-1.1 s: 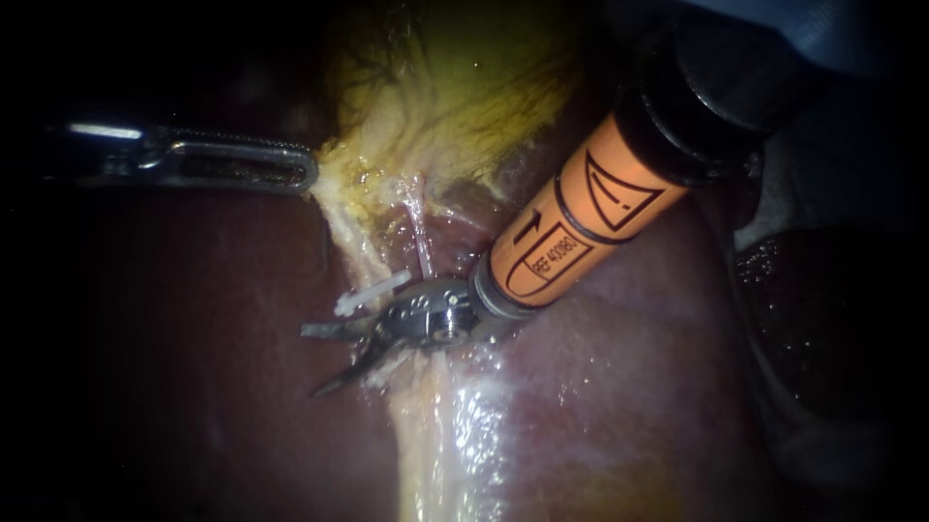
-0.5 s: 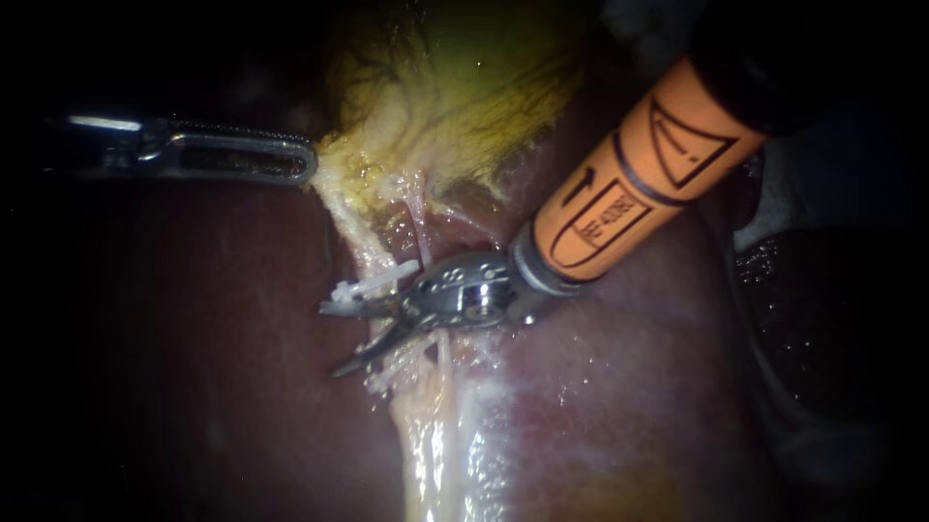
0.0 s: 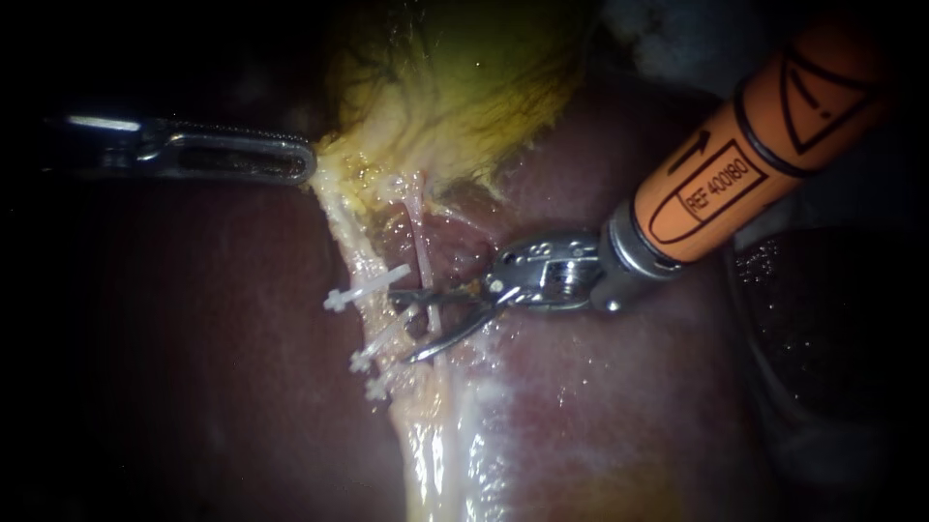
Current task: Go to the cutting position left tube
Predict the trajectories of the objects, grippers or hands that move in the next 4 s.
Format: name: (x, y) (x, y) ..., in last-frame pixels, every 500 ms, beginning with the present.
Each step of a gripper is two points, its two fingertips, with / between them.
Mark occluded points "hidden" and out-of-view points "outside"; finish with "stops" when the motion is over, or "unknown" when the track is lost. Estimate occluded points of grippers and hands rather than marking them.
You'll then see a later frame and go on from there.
pale tube with white clips: (370, 297) (370, 297) (370, 297) (369, 298) (367, 298) (365, 299) (360, 298) (352, 296) (347, 293)
right gripper: (389, 296)/(406, 362) (409, 287)/(417, 339) (428, 278)/(421, 313) (403, 291)/(393, 331) (378, 303)/(366, 348) (347, 314)/(342, 362) (295, 317)/(331, 362) (276, 312)/(313, 362) (266, 303)/(303, 355)

